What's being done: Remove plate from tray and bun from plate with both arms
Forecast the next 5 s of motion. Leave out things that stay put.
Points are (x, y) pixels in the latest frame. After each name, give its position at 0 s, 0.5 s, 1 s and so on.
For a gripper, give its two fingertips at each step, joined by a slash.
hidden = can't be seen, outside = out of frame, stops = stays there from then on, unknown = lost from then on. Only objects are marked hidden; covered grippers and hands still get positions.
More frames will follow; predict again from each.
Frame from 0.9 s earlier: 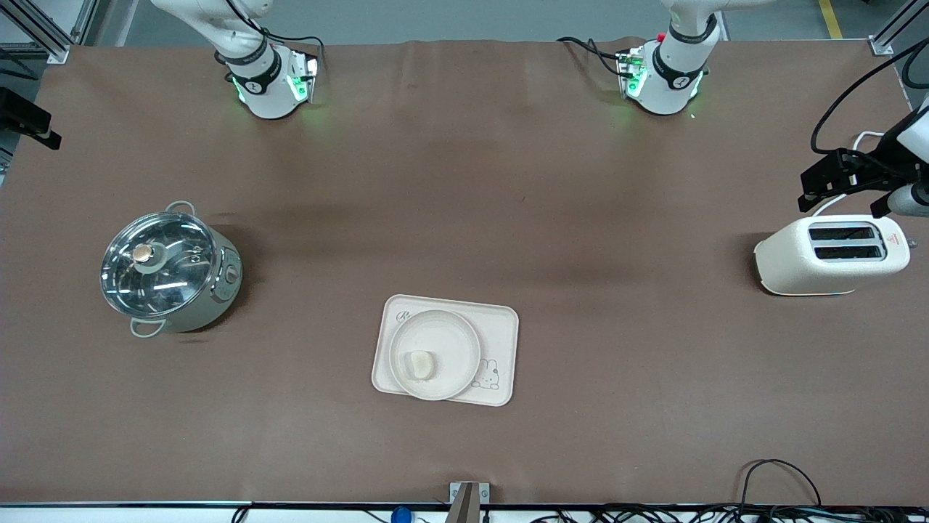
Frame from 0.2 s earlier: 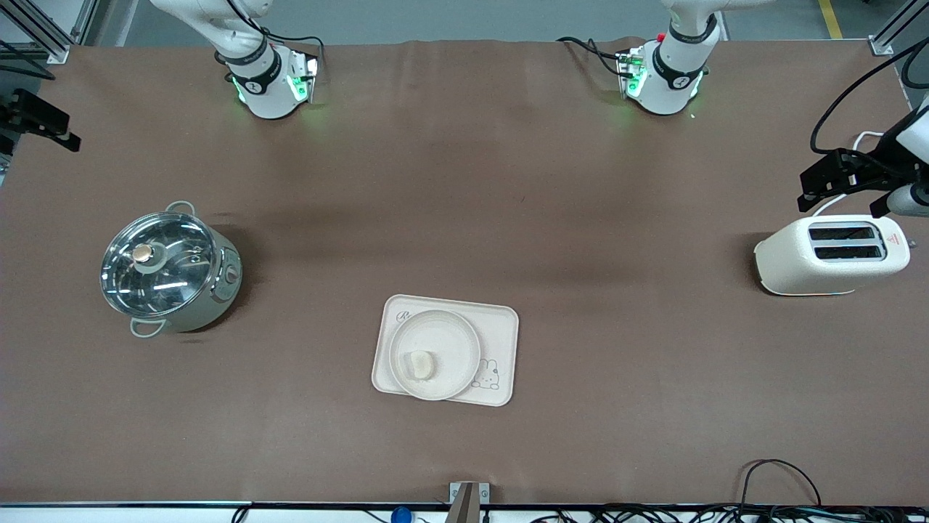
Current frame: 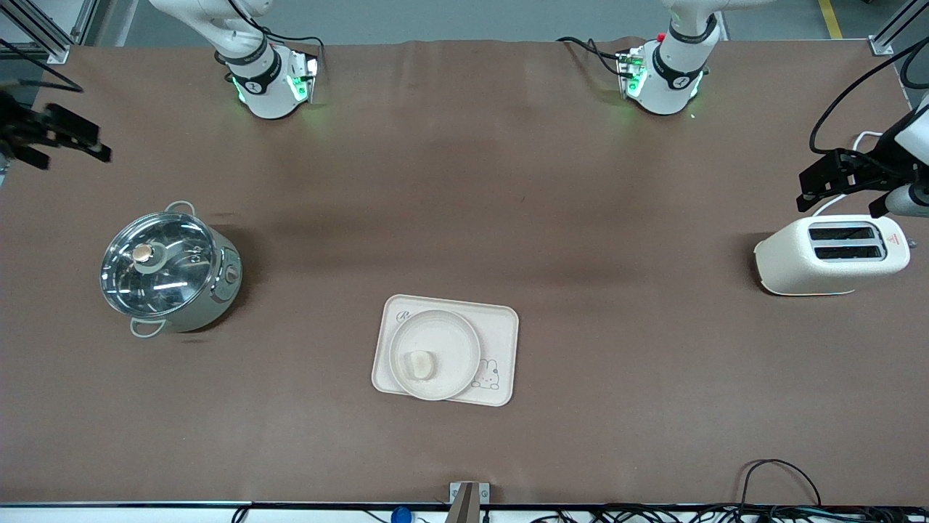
round cream plate: (434, 354) (434, 354) (434, 354) (434, 354) (434, 354) (434, 354) (434, 354) (430, 343) (430, 302) (446, 254) (460, 248)
small pale bun: (420, 365) (420, 365) (420, 365) (420, 365) (420, 365) (420, 365) (420, 365) (417, 354) (417, 315) (434, 267) (449, 260)
robot's left gripper: (802, 207)/(869, 212) (802, 207)/(868, 212) (803, 207)/(868, 212) (809, 209)/(874, 213) (808, 208)/(873, 212) (808, 208)/(873, 211) (808, 208)/(873, 211) (808, 208)/(873, 211) (808, 208)/(873, 211) (807, 206)/(871, 209) (781, 202)/(843, 203)
robot's right gripper: (55, 166)/(111, 159) (196, 255)/(242, 249) (264, 284)/(303, 283) (327, 290)/(359, 294) (364, 309)/(391, 318) (380, 337)/(399, 343) (388, 347)/(401, 351) (391, 347)/(393, 347) (387, 303)/(388, 303) (406, 258)/(408, 257) (415, 251)/(422, 250)

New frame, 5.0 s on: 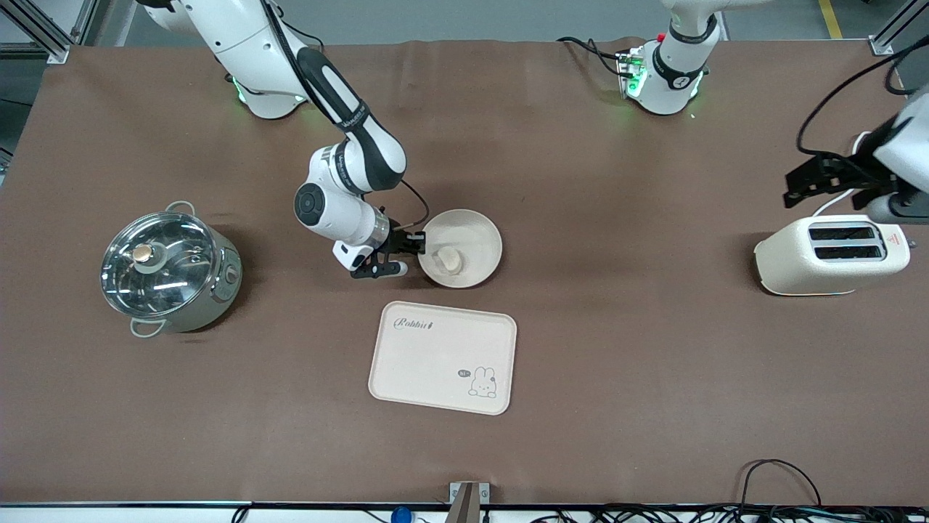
small pale bun: (449, 260) (453, 263) (453, 263) hidden hidden hidden hidden hidden (651, 324) (660, 323) (669, 323)
robot's left gripper: (785, 202)/(848, 203) (622, 221)/(676, 214) (495, 264)/(539, 256) (437, 258)/(474, 248) (436, 261)/(471, 248) (441, 262)/(464, 253) (475, 270)/(482, 268) (632, 310)/(637, 310) (642, 316)/(649, 317) (640, 320)/(675, 322) (655, 319)/(700, 321)
robot's right gripper: (416, 251)/(422, 250) (386, 257)/(415, 255) (262, 242)/(296, 239) (102, 206)/(152, 204) (21, 182)/(86, 184) (24, 183)/(89, 185) (28, 183)/(93, 184) (36, 184)/(101, 184) (33, 182)/(97, 183) (24, 169)/(89, 170) (38, 183)/(99, 184)

